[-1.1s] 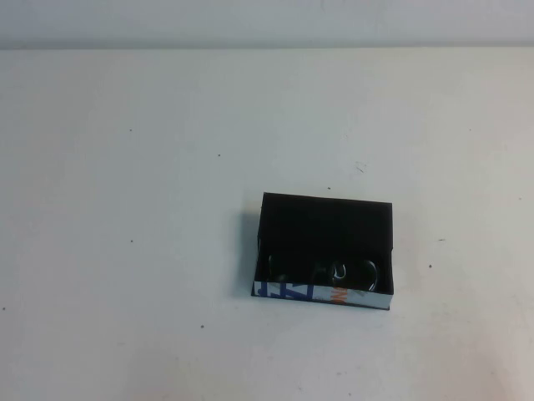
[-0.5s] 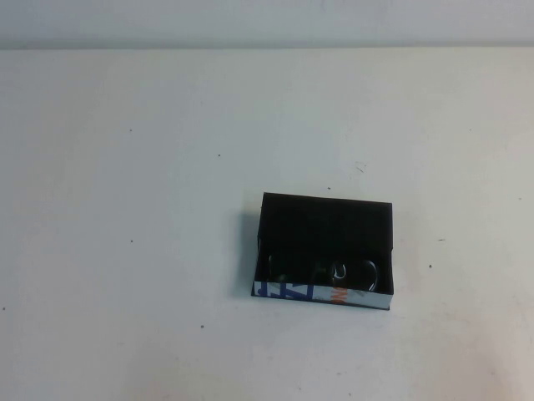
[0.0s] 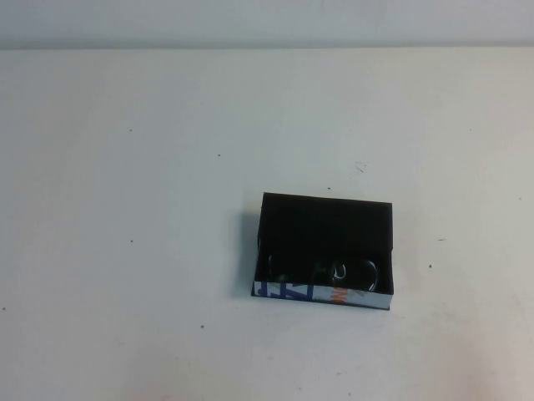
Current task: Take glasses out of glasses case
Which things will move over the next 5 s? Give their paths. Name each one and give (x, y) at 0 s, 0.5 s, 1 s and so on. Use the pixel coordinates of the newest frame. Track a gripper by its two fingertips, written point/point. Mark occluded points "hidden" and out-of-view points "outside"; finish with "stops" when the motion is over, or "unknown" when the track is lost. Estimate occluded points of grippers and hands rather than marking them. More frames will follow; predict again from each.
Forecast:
black-framed glasses: (323, 273) (323, 273) (323, 273) (323, 273) (323, 273) (324, 276) (324, 279) (325, 282) (349, 262) (379, 236) (409, 211)
black robot gripper: outside outside outside (512, 275)/(517, 264) (438, 232)/(440, 223) (402, 241)/(403, 232) (375, 264)/(377, 254) (348, 287)/(350, 276) (361, 270)/(360, 258) (382, 242)/(379, 230) (404, 214)/(398, 203)

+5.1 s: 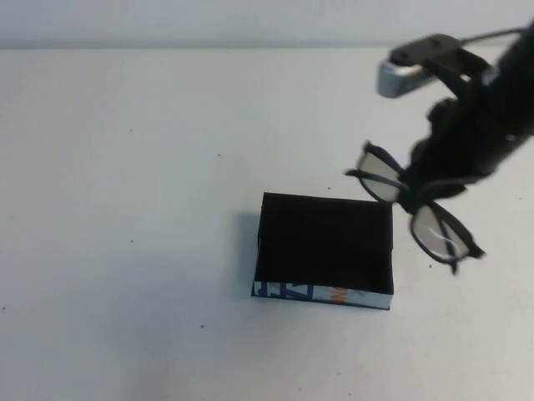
black-framed glasses: (415, 206) (516, 274) (515, 295) (503, 306) (496, 306) stops
black robot gripper: (409, 209)/(401, 197) (512, 275)/(508, 262) (510, 295)/(507, 283) (502, 296)/(496, 280) outside outside outside outside outside outside outside

